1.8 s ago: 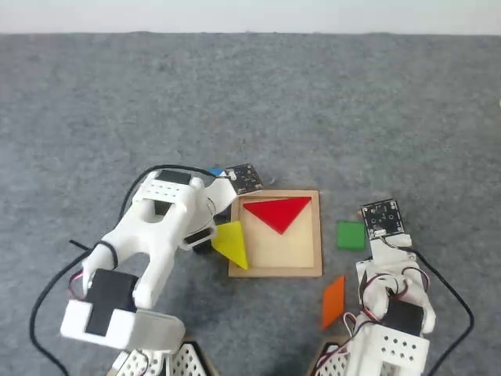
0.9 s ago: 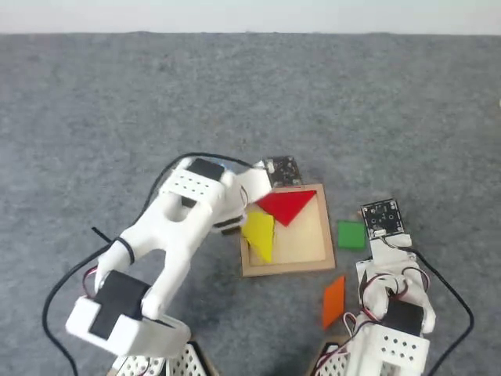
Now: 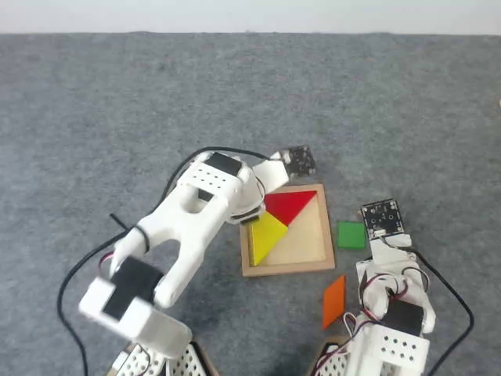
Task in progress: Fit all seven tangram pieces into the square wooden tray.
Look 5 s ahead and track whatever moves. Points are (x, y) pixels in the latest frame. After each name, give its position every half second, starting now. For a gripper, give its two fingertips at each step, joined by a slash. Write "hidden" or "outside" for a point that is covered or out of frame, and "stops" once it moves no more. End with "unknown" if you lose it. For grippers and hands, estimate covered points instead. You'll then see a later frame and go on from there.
orange parallelogram: (333, 302) (333, 302) (333, 302) (333, 302) (333, 302) (333, 302) hidden hidden hidden (356, 302) (357, 302)
left gripper: (249, 222)/(265, 209) (254, 225)/(271, 211) (236, 217)/(251, 206) (167, 201)/(186, 201) (161, 203)/(180, 202) stops
right gripper: (377, 264)/(385, 262) (377, 264)/(385, 262) (379, 265)/(387, 263) (393, 254)/(404, 252) (371, 237)/(385, 231) (349, 279)/(361, 264) (336, 297)/(343, 278) (331, 305)/(336, 285) (344, 298)/(349, 279) (358, 292)/(363, 272) (361, 291)/(365, 272)

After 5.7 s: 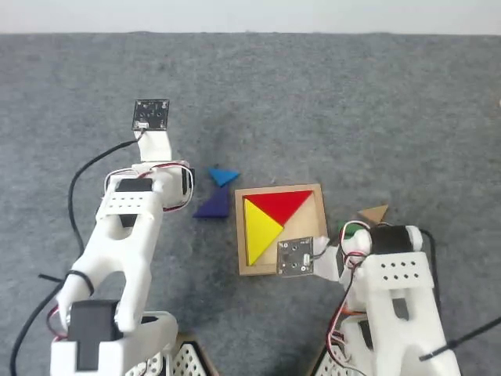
orange parallelogram: (359, 301) (368, 299) (376, 297) (382, 296) (380, 298) (398, 264) (401, 263) (401, 263) (403, 265) (411, 267) (421, 267)
right gripper: (366, 291)/(368, 271) (378, 289)/(384, 272) (390, 288)/(399, 273) (400, 288)/(410, 274) (404, 292)/(409, 274) (405, 280)/(416, 266) (417, 268)/(434, 266) (398, 248)/(414, 262) (391, 251)/(408, 267) (400, 254)/(419, 268) (408, 258)/(432, 267)

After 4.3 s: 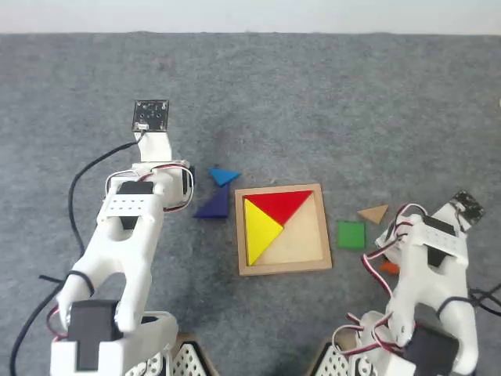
orange parallelogram: (406, 268) (419, 266) (424, 270) hidden hidden hidden hidden hidden (414, 255) (369, 238) (324, 221)
right gripper: (397, 253)/(414, 269) (405, 255)/(427, 266) (414, 262)/(438, 268) (422, 258)/(447, 258) (425, 257)/(449, 247) (423, 260)/(447, 247) (419, 269)/(440, 257) (421, 268)/(441, 259) (405, 259)/(424, 253) (360, 241)/(379, 237) (315, 224)/(334, 220)

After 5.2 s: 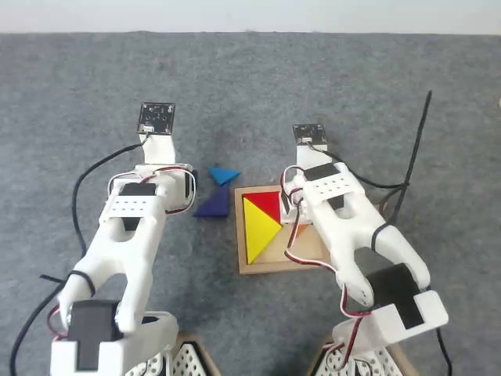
yellow large triangle: (259, 229) (266, 228) (270, 227) stops
red large triangle: (279, 202) (287, 202) (291, 201) stops
square wooden tray: (283, 228) (290, 227) (294, 227) stops
orange parallelogram: (306, 214) (311, 215) (315, 216) (315, 217) (316, 217) (316, 217) (320, 215) stops
right gripper: (297, 217)/(316, 214) (302, 216)/(321, 213) (308, 215)/(327, 213) (313, 215)/(333, 213) (319, 213)/(337, 212) (316, 222)/(333, 218) (325, 216)/(341, 213) (355, 208)/(373, 206) (379, 210)/(397, 212) (377, 206)/(396, 213) (370, 199)/(389, 211)

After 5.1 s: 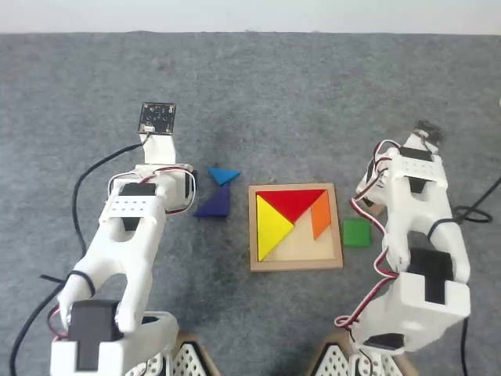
tan small triangle: (374, 208) (373, 202) (376, 203) (384, 197) hidden (301, 234) (302, 236) (303, 238) hidden hidden hidden
right gripper: (369, 198)/(387, 211) (366, 194)/(382, 207) (370, 196)/(384, 208) (378, 191)/(391, 202) (339, 198)/(352, 195) (310, 222)/(307, 212) (306, 226)/(297, 214) (301, 215)/(299, 196) (300, 232)/(309, 218) (302, 243)/(317, 232) (307, 245)/(321, 235)

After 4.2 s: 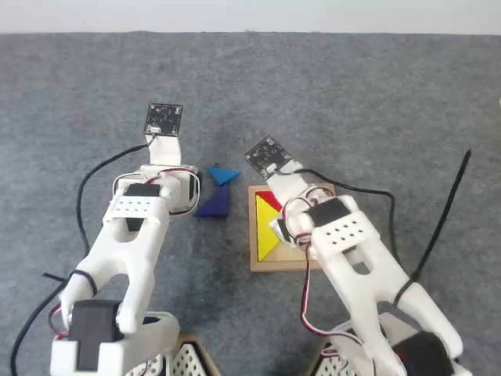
tan small triangle: hidden hidden hidden hidden hidden (305, 234) hidden hidden hidden (306, 222) (306, 222)
right gripper: (300, 242)/(314, 231) (304, 244)/(318, 233) (309, 246)/(323, 236) (313, 248)/(327, 238) (314, 243)/(329, 233) (315, 237)/(330, 228) (307, 250)/(321, 239) (302, 247)/(315, 237) (318, 239)/(334, 230) (344, 239)/(364, 231) (352, 238)/(375, 232)

